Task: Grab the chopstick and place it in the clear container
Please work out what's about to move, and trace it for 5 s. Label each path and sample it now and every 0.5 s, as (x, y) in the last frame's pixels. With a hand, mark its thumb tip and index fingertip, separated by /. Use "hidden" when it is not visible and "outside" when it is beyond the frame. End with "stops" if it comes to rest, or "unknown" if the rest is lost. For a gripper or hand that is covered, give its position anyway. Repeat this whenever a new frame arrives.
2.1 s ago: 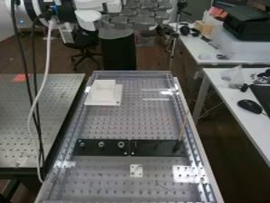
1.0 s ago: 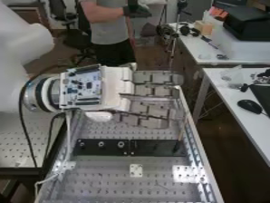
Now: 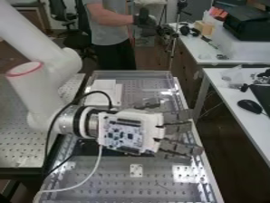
five-fingered robot hand: (165, 104)/(192, 114) (170, 114)/(200, 125) (175, 115)/(197, 122) (180, 113)/(201, 119) (182, 116)/(199, 121) (183, 119)/(194, 121) (183, 121)/(193, 122) (182, 122)/(193, 123) (182, 120)/(194, 121) stops
human hand (gloved) on the left: (152, 28)/(159, 31) (154, 30)/(161, 32) (155, 30)/(162, 32) (156, 31)/(164, 32) stops

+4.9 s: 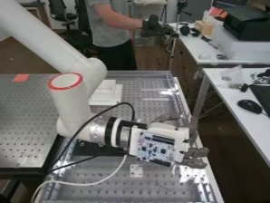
five-fingered robot hand: (181, 118)/(193, 119) (184, 119)/(194, 121) (183, 122)/(189, 123) (184, 125)/(187, 126) (184, 125)/(187, 126) (185, 125)/(191, 126) (185, 122)/(193, 122) (184, 123)/(186, 124) (185, 121)/(195, 123) (185, 122)/(196, 123) (184, 123)/(193, 123)

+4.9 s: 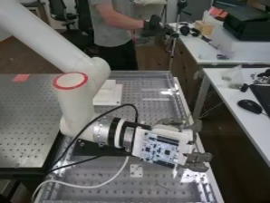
wooden chopstick: (184, 129) (181, 129) (181, 130) (186, 124) (190, 118) (184, 101) (172, 77) (160, 62) (151, 60) (148, 62) (148, 68)
five-fingered robot hand: (185, 122)/(196, 123) (181, 124)/(184, 125) (181, 126)/(184, 127) (185, 121)/(188, 122) (188, 116)/(192, 117) (182, 97)/(187, 97) (170, 68)/(175, 69) (158, 54)/(163, 54) (149, 54)/(154, 54) (146, 57)/(151, 57) (147, 64)/(151, 65)
human hand (gloved) on the left: (159, 32)/(165, 33) (160, 33)/(163, 33) (161, 32)/(164, 33) (162, 27)/(165, 28) (164, 22)/(167, 23) outside outside (149, 2)/(153, 4) (148, 4)/(151, 6) (147, 6)/(150, 9) (147, 9)/(150, 12)
human hand (bare) on the right: (135, 42)/(134, 46) (135, 42)/(134, 46) (135, 42)/(134, 46) (136, 41)/(135, 46) (137, 41)/(136, 46) outside outside outside (141, 38)/(139, 43) (141, 39)/(138, 44) (140, 41)/(138, 45)

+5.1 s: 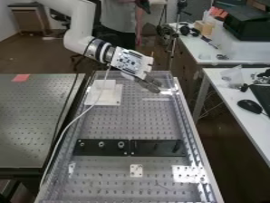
wooden chopstick: (148, 69) (148, 73) (150, 79) (152, 85) (153, 90) (154, 91) stops
five-fingered robot hand: (147, 66)/(151, 67) (147, 71)/(151, 72) (150, 76)/(153, 78) (153, 82)/(156, 84) (154, 87)/(157, 90) (155, 87)/(159, 91) (153, 80)/(162, 82) (151, 72)/(166, 72) (146, 51)/(167, 56) (148, 38)/(173, 35) (141, 27)/(162, 24)
human hand (gloved) on the left: (146, 10)/(150, 13) (147, 11)/(150, 14) (148, 12)/(151, 16) (148, 14)/(152, 17) (148, 15)/(152, 19) (148, 15)/(152, 19) (146, 9)/(150, 13) (144, 2)/(147, 5) outside outside outside
human hand (bare) on the right: (140, 41)/(138, 46) (140, 41)/(138, 46) (140, 41)/(138, 47) (140, 42)/(138, 47) (140, 42)/(138, 47) (141, 41)/(139, 47) (142, 41)/(140, 46) (144, 41)/(142, 46) outside outside (152, 41)/(149, 46)

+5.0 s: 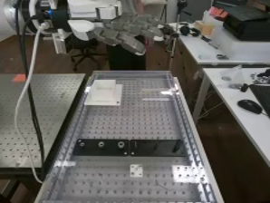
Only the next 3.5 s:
five-fingered robot hand: (141, 27)/(162, 24) (148, 21)/(172, 15) (154, 15)/(182, 6) (158, 15)/(188, 5) (161, 15)/(194, 5) (162, 15)/(197, 5) (163, 12)/(197, 2) (164, 12)/(197, 2)
human hand (bare) on the right: (152, 41)/(149, 46) (193, 26)/(197, 28) (233, 12)/(244, 9) (235, 13)/(246, 10) (236, 15)/(248, 11) stops

